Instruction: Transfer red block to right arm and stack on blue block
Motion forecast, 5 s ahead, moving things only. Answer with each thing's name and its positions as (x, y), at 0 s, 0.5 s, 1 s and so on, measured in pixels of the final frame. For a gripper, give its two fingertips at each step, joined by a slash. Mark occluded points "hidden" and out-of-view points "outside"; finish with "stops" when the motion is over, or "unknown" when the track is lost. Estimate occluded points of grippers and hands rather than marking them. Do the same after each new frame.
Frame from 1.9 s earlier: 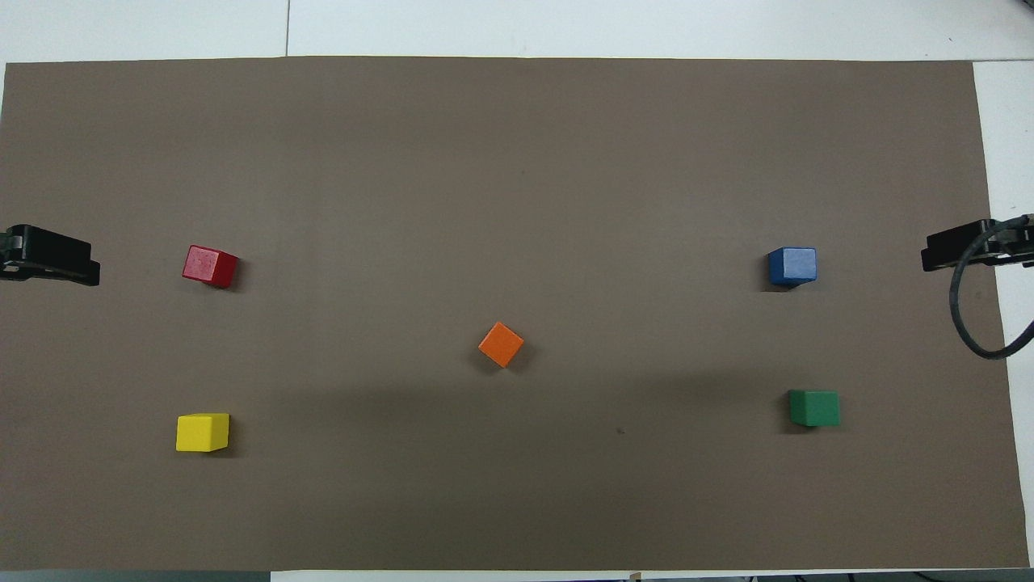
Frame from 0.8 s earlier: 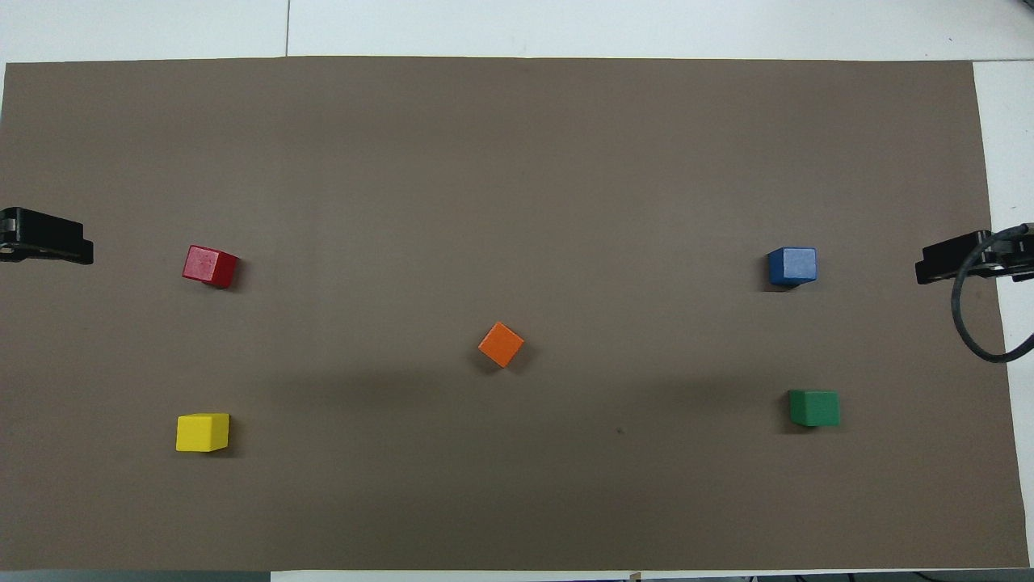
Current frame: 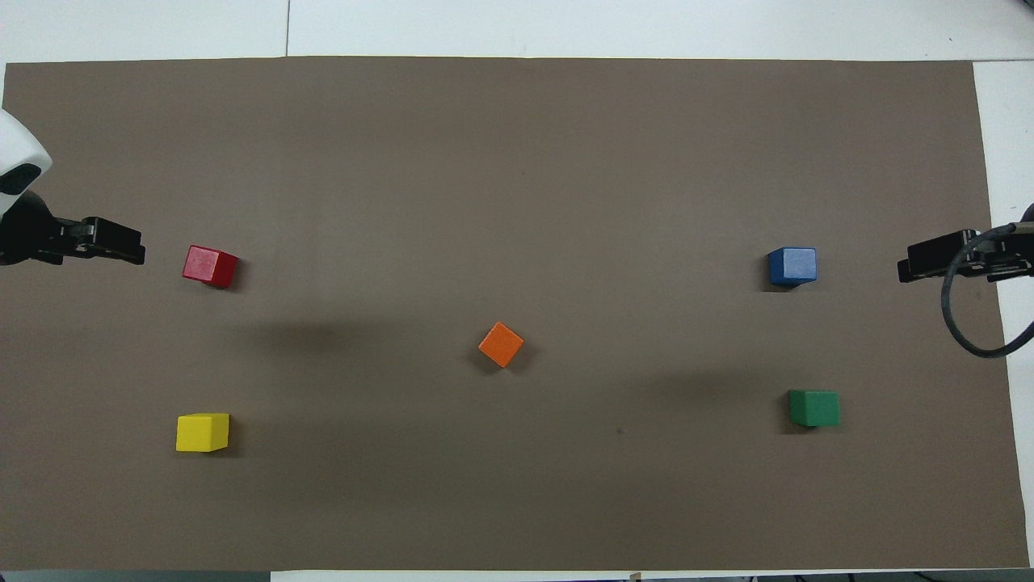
red block: (210, 267) (210, 267) (210, 267) (210, 267) (210, 267) (210, 267) (206, 265) (209, 251) (281, 262) (420, 228) (501, 235)
robot's left gripper: (132, 253)/(53, 254) (180, 233)/(114, 233) (201, 242)/(141, 237) (216, 251)/(158, 246) (224, 258)/(168, 253) (229, 263)/(175, 258) (220, 261)/(188, 260) (220, 236)/(187, 254) (290, 237)/(264, 279) (420, 207)/(417, 257) (497, 209)/(508, 255)
robot's right gripper: (990, 272)/(907, 272) (974, 273)/(892, 271) (954, 270)/(875, 269) (879, 267)/(834, 270) (861, 281)/(861, 285) (793, 278)/(828, 278) (738, 266)/(785, 259) (687, 285)/(740, 276) (649, 301)/(697, 287) (623, 316)/(669, 297) (582, 333)/(623, 313)

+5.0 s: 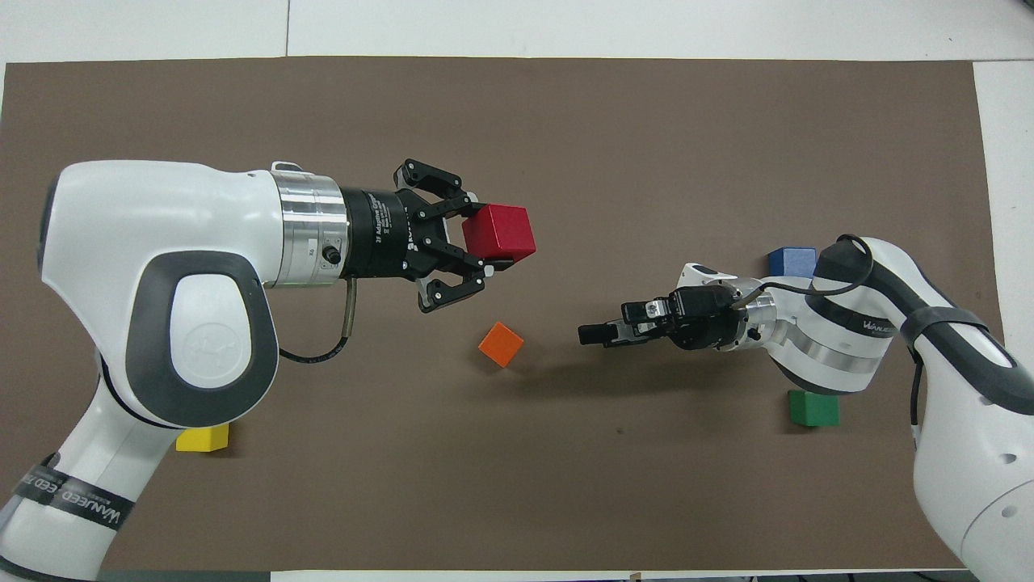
red block: (499, 233) (540, 281) (561, 313) (569, 323) (577, 326) (581, 329) stops
robot's left gripper: (496, 206)/(507, 253) (533, 253)/(544, 299) (561, 292)/(569, 338) (578, 297)/(588, 343) (580, 300)/(590, 346) stops
robot's right gripper: (583, 332)/(624, 313) (583, 336)/(623, 316) (584, 338)/(624, 317) (584, 340)/(624, 319) (580, 340)/(618, 320) (556, 338)/(592, 318) (552, 338)/(587, 318) (552, 337)/(587, 317) (556, 336)/(594, 317) (568, 348)/(613, 332) (564, 342)/(610, 327)

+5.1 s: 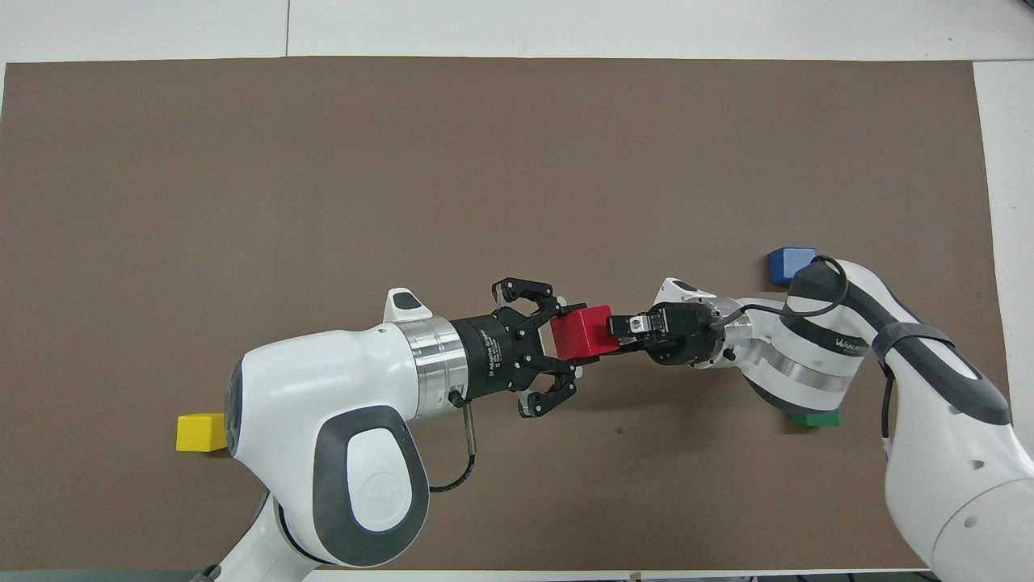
red block: (583, 333) (583, 333) (583, 333) (586, 330) (593, 326) (643, 321) (759, 319) (838, 280) (864, 243) (844, 236) (830, 241)
robot's left gripper: (584, 306)/(595, 351) (584, 305)/(595, 350) (584, 305)/(595, 350) (561, 279)/(582, 357) (448, 220)/(465, 297) (360, 253)/(330, 316) (252, 276)/(181, 301) (192, 291)/(105, 307) (151, 264)/(61, 276) (124, 262)/(34, 272) (112, 259)/(23, 270)
robot's right gripper: (562, 341)/(607, 326) (559, 336)/(585, 327) (559, 336)/(585, 327) (561, 334)/(587, 324) (571, 326)/(598, 314) (621, 329)/(637, 308) (750, 335)/(740, 314) (854, 283)/(821, 273) (877, 234)/(836, 235) (854, 234)/(815, 237) (839, 238)/(802, 241)

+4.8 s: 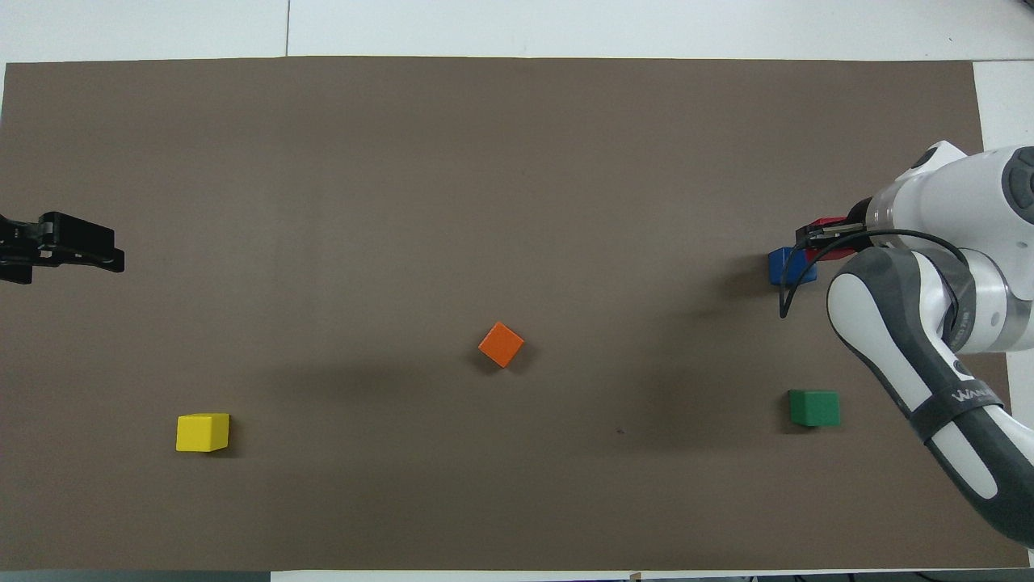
red block: (834, 239) (823, 246) (817, 251) (813, 255) stops
robot's right gripper: (843, 238)/(805, 241) (833, 245)/(796, 246) (830, 255)/(793, 253) (829, 256)/(793, 253) (815, 257)/(778, 254) (822, 258)/(786, 255) (822, 258)/(786, 255) (825, 258)/(788, 255) (830, 261)/(786, 257) (839, 254)/(778, 249) (889, 226)/(816, 221)

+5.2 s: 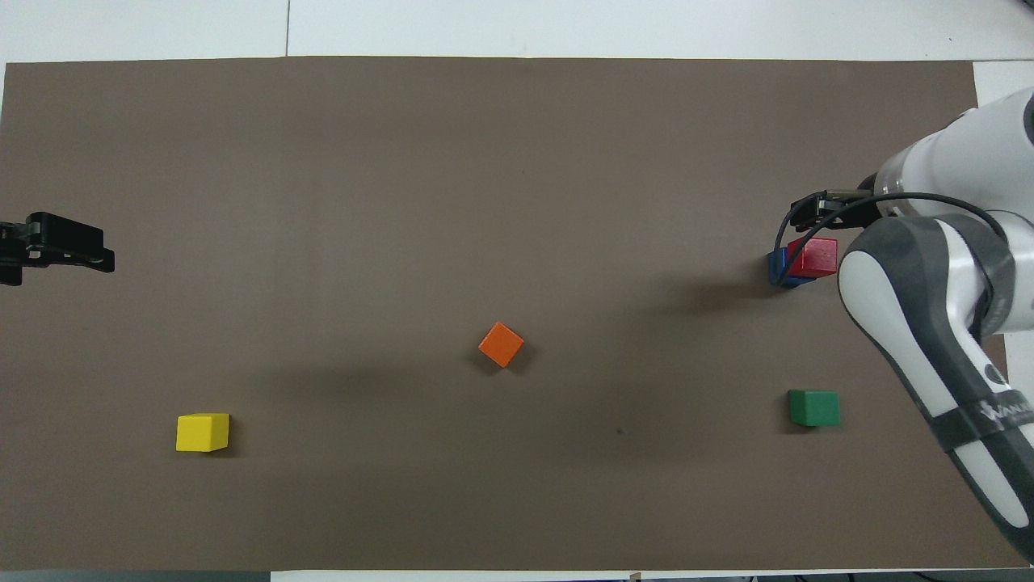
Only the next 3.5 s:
robot's right gripper: (916, 227)/(837, 221) (961, 295)/(877, 290) (1003, 311)/(914, 308) (997, 291)/(910, 288) (999, 291)/(912, 288) (1002, 279)/(915, 276) stops

